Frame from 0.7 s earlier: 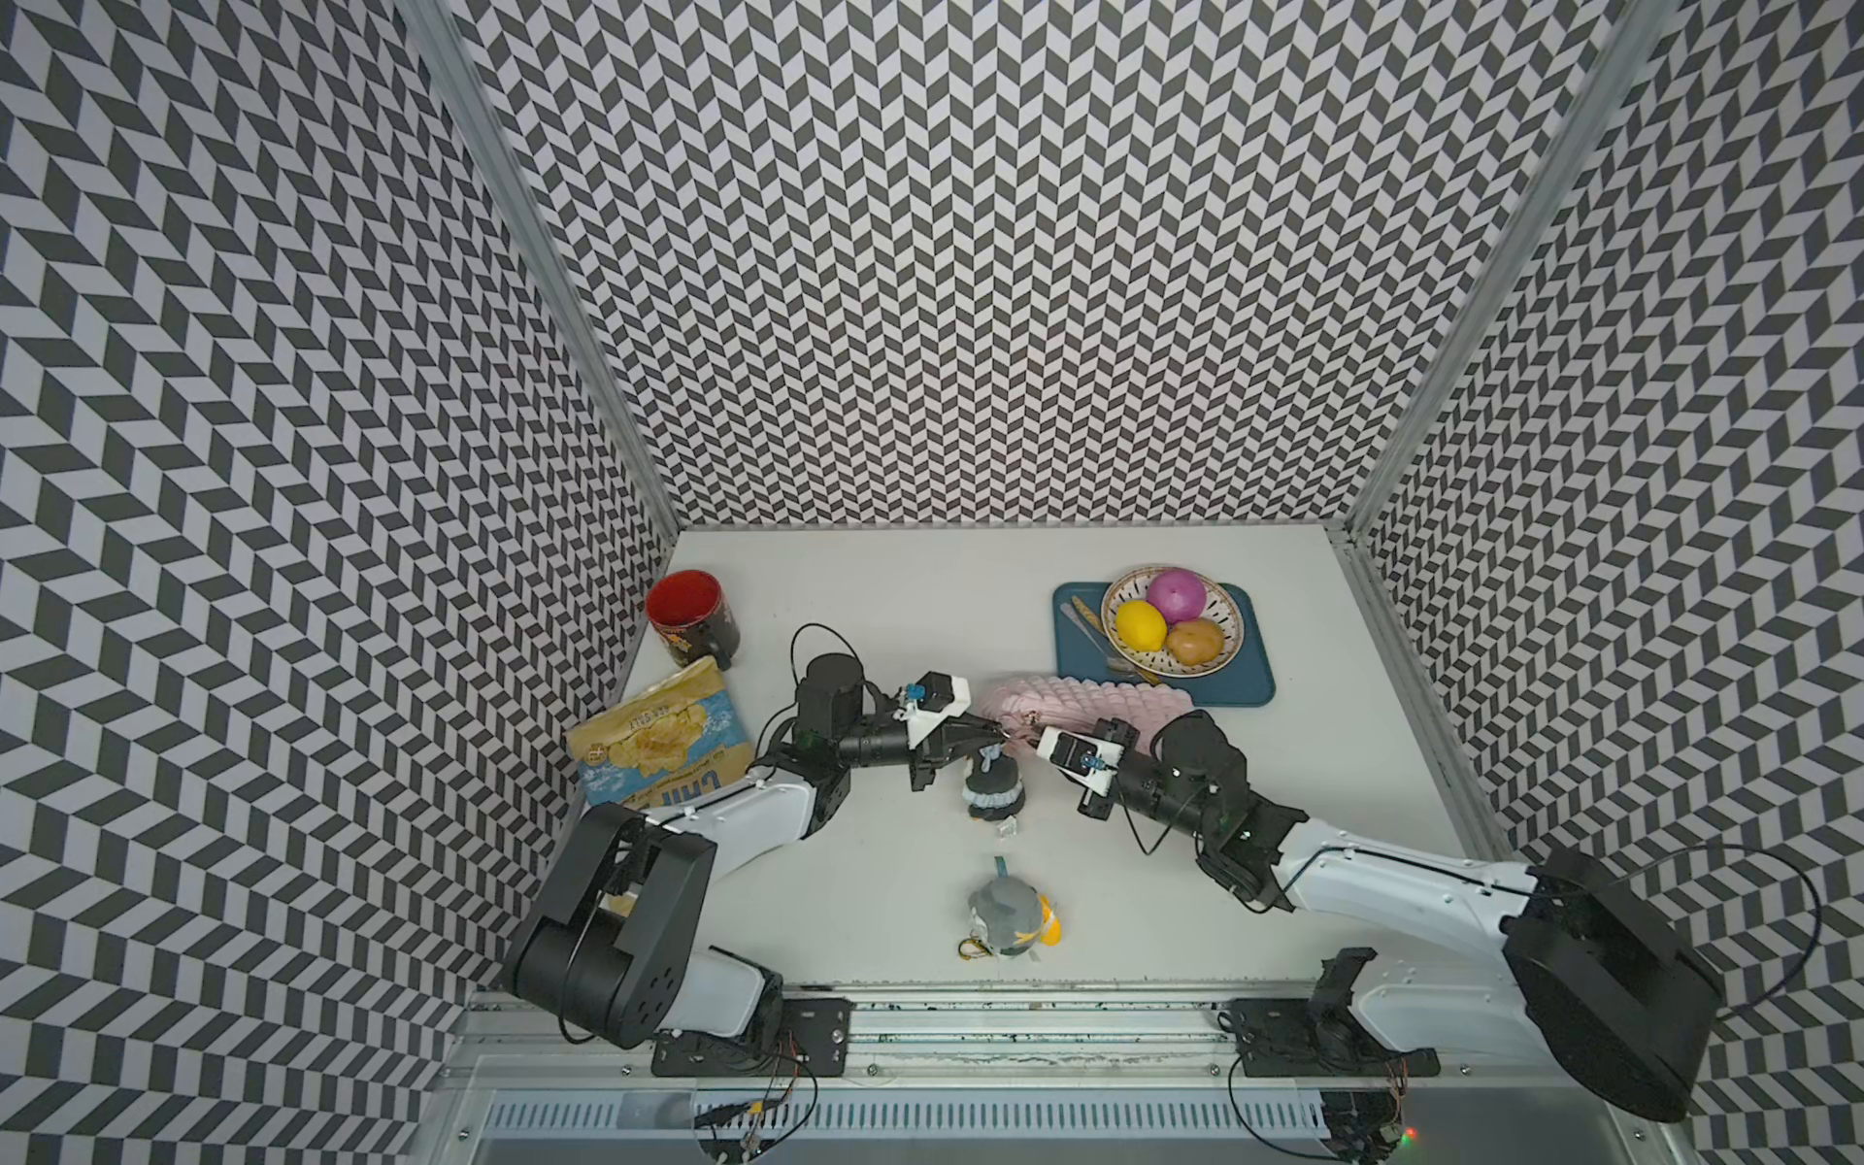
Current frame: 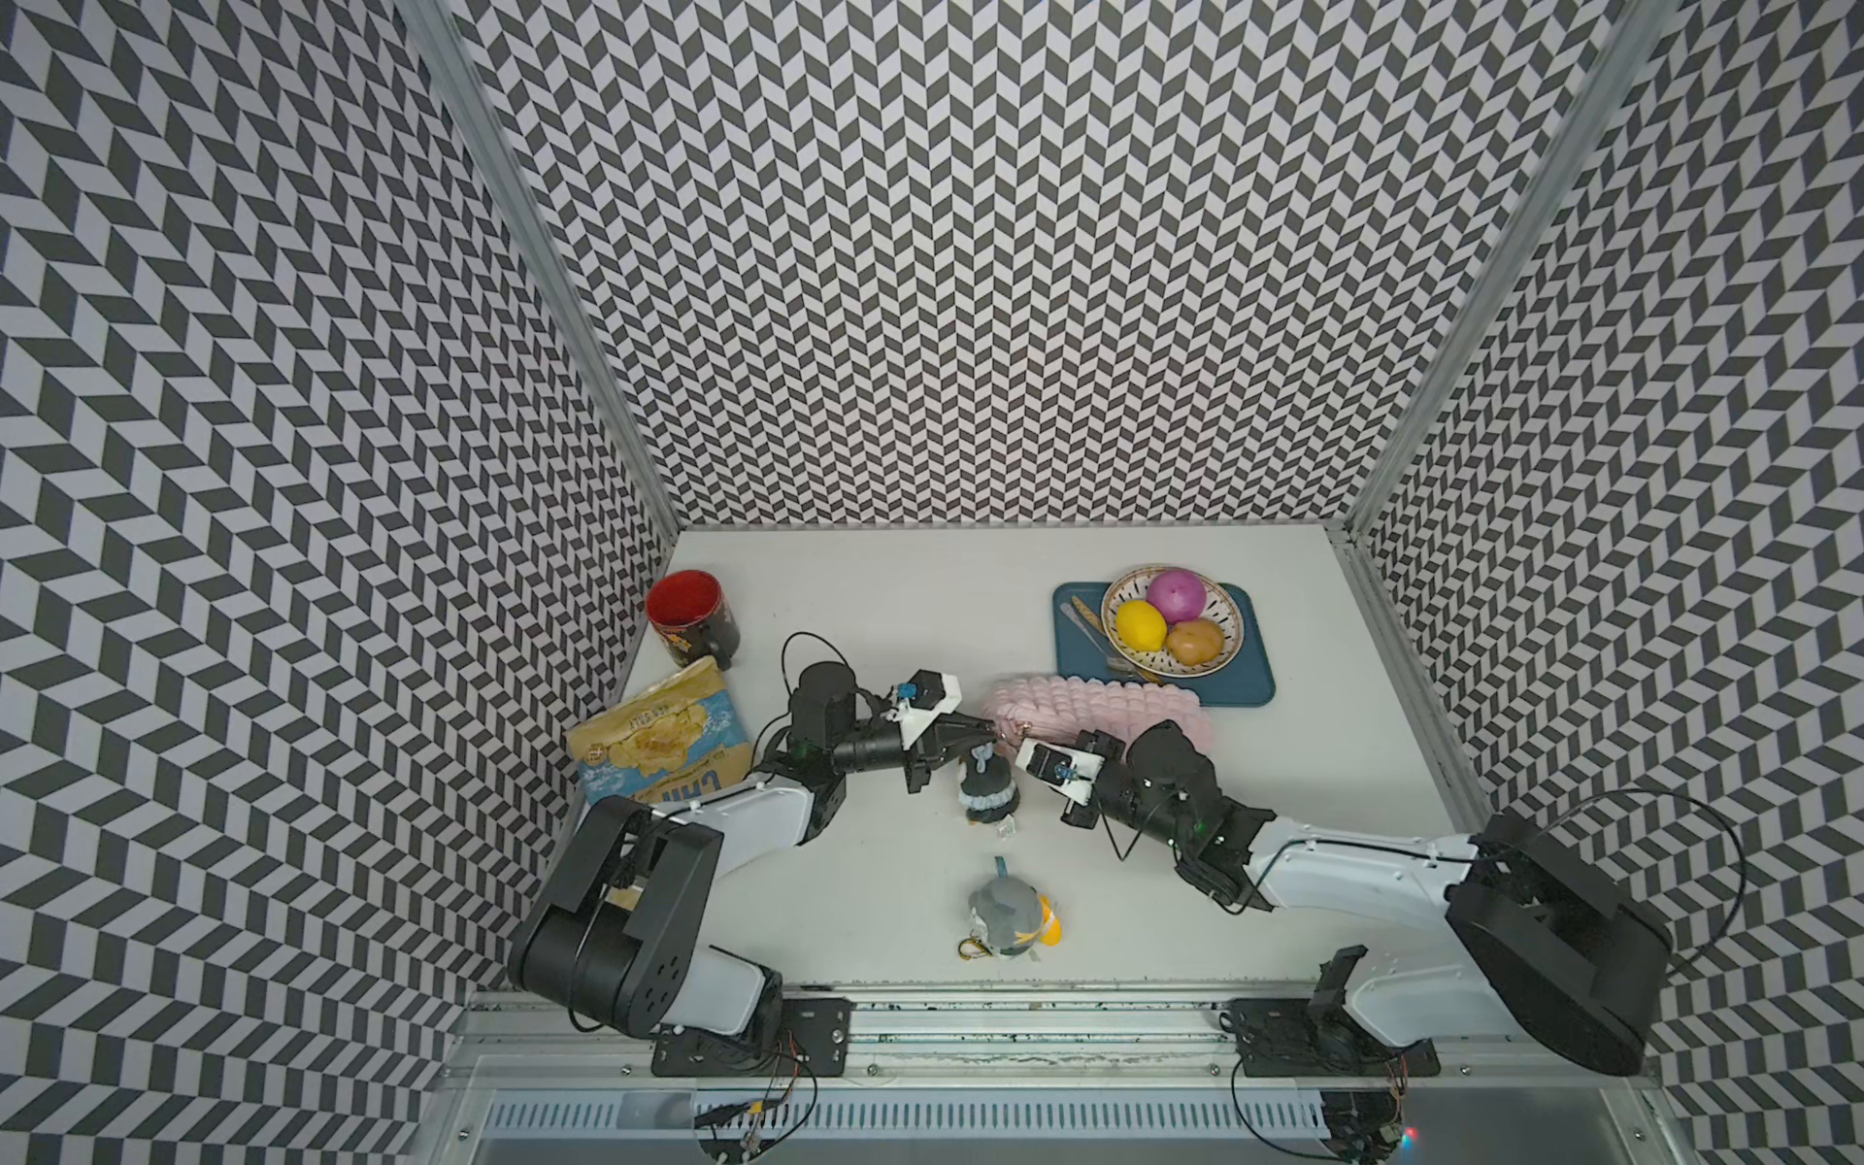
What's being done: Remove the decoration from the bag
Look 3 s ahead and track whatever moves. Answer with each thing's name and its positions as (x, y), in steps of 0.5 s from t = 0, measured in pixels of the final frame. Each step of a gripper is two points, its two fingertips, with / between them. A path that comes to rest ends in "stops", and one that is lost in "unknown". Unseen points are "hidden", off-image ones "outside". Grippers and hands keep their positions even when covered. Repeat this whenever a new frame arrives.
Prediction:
black and grey penguin keychain: (987, 783) (976, 774) (970, 768) (970, 765) (970, 763) (980, 830) (990, 863)
robot's left gripper: (989, 727)/(991, 732) (985, 716)/(989, 729) (973, 705)/(983, 727) (940, 663)/(971, 695) (840, 666)/(898, 678) (789, 678)/(861, 677) (750, 685)/(827, 677)
robot's right gripper: (1024, 749)/(1027, 742) (1041, 749)/(1044, 743) (1042, 744)/(1046, 738) (1052, 713)/(1057, 708) (999, 717)/(1003, 712) (998, 801)/(1000, 794) (1011, 771)/(1035, 725)

